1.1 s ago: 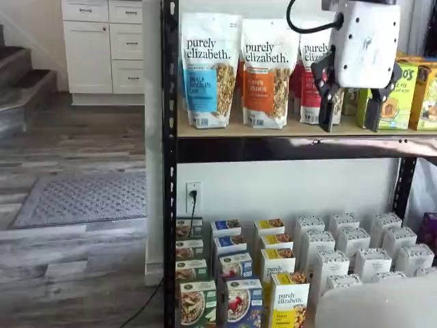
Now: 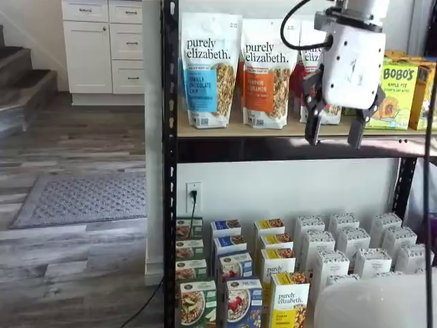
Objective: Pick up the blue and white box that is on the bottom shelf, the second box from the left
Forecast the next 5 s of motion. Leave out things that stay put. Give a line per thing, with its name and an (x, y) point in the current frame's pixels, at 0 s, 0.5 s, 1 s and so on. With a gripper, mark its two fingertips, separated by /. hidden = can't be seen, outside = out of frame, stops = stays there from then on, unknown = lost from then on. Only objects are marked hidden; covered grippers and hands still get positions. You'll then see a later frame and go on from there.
robot gripper: (312, 145)/(355, 148) (298, 165)/(339, 168) (285, 190)/(323, 191) (273, 215)/(310, 215) (265, 235)/(301, 235) (259, 250)/(294, 249) (255, 258)/(289, 257) (251, 267)/(284, 266) (247, 277)/(278, 275) (242, 282)/(273, 280) (238, 287)/(269, 285)

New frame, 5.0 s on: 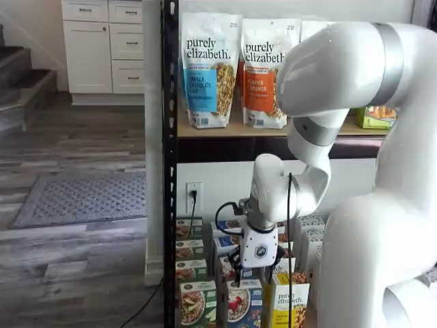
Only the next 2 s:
robot gripper: (238, 287)/(269, 285) (236, 291)/(266, 289) (236, 297)/(266, 295) stops

